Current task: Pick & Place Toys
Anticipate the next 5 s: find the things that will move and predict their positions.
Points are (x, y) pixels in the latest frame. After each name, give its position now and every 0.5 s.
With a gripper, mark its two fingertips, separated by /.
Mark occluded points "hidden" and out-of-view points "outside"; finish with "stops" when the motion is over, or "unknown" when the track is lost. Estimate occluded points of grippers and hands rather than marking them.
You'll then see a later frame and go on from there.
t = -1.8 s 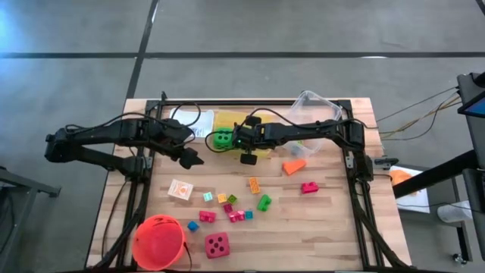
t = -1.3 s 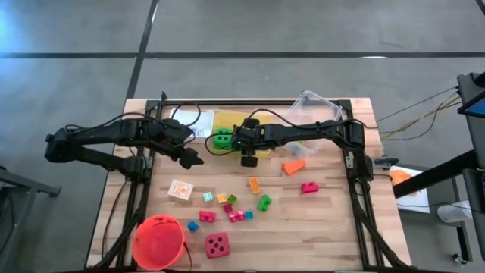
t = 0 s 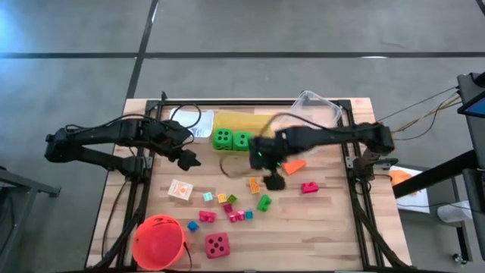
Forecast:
green toy brick: (264, 202) (264, 202) hidden hidden hidden hidden (275, 155) hidden hidden (308, 130) (305, 135)
robot's right gripper: (263, 181)/(259, 166) (273, 203)/(264, 189) (269, 212)/(259, 201) (270, 212)/(260, 202) (274, 204)/(268, 199) (273, 193)/(269, 186) (279, 151)/(281, 143) (296, 129)/(301, 124) (298, 133)/(303, 129) (301, 134)/(306, 131) (298, 137)/(303, 134)

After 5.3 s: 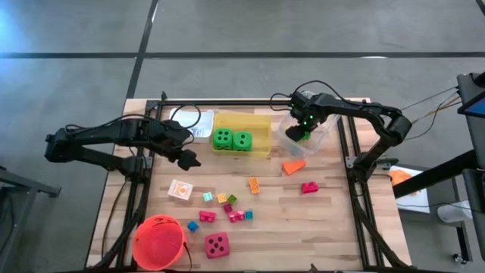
robot's left gripper: (192, 159)/(200, 165) (191, 160)/(200, 164) (192, 163)/(199, 169) (182, 172)/(189, 182) (183, 176)/(184, 190) (185, 184)/(185, 197) (182, 185)/(181, 201) stops

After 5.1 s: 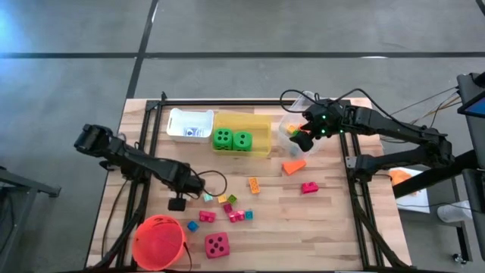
robot's left gripper: (184, 183)/(181, 201) (183, 186)/(181, 200) (186, 185)/(186, 199) (198, 149)/(201, 164) (189, 120)/(193, 133) (191, 118)/(193, 131) (190, 123)/(193, 135) (192, 125)/(194, 137) (190, 127)/(194, 140) stops

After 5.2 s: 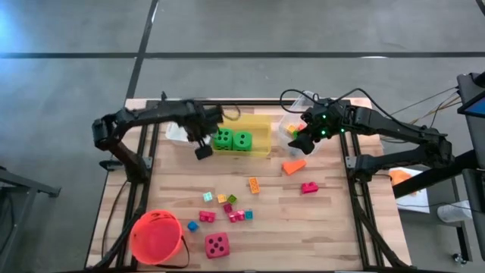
light turquoise toy brick: (208, 196) (208, 196) (208, 196) hidden hidden hidden hidden (242, 146) (246, 136) (249, 127) (252, 121)
robot's left gripper: (196, 139)/(203, 154) (209, 167)/(210, 182) (207, 186)/(207, 200) (205, 189)/(207, 203) (208, 188)/(209, 203) (207, 193)/(208, 200) (214, 192)/(215, 198) (249, 139)/(250, 140) (256, 124)/(255, 123) stops
robot's right gripper: (288, 145)/(297, 135) (288, 145)/(296, 135) (288, 145)/(296, 136) (288, 145)/(296, 136) (288, 145)/(297, 136) (288, 145)/(297, 136) (285, 151)/(289, 138) (274, 149)/(274, 128) (254, 139)/(257, 114) (250, 130)/(253, 115) (251, 127)/(252, 119)

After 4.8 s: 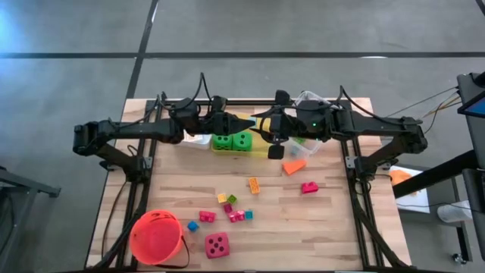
light turquoise toy brick: (252, 121) (252, 121) (261, 117) (285, 105) hidden hidden hidden hidden hidden hidden (298, 142)
robot's left gripper: (256, 124)/(255, 124) (257, 124)/(255, 124) (258, 126)/(253, 125) (243, 132)/(244, 134) (235, 136)/(237, 140) (235, 137)/(237, 140) (235, 139)/(237, 143) (235, 139)/(237, 143) (234, 141)/(236, 144) (233, 141)/(236, 145) (222, 154)/(231, 159)
robot's right gripper: (250, 128)/(252, 118) (250, 127)/(251, 119) (253, 126)/(254, 119) (282, 112)/(285, 107) (299, 123)/(302, 120) (299, 132)/(302, 129) (299, 140)/(302, 137) (299, 140)/(302, 138) (298, 141)/(303, 136) (297, 139)/(302, 134) (299, 136)/(305, 131)

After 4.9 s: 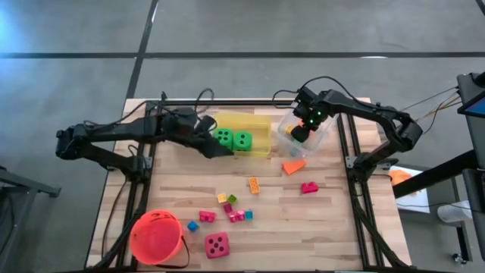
yellow toy brick: (222, 198) (222, 198) (222, 198) (222, 198) (222, 198) (222, 198) hidden hidden hidden hidden (236, 157)
robot's left gripper: (227, 150)/(233, 154) (220, 169)/(226, 181) (214, 176)/(222, 188) (210, 180)/(217, 193) (211, 188)/(215, 204) (219, 186)/(222, 203) (222, 188)/(222, 205) (223, 190)/(223, 208) (223, 195)/(224, 207) (221, 202)/(222, 207) (238, 158)/(240, 161)
robot's right gripper: (298, 137)/(304, 132) (300, 129)/(305, 124) (298, 130)/(302, 125) (292, 141)/(297, 133) (291, 146)/(296, 136) (290, 146)/(296, 136) (290, 146)/(296, 136) (291, 147)/(296, 137) (291, 147)/(296, 137) (290, 155)/(292, 142) (275, 154)/(274, 135)

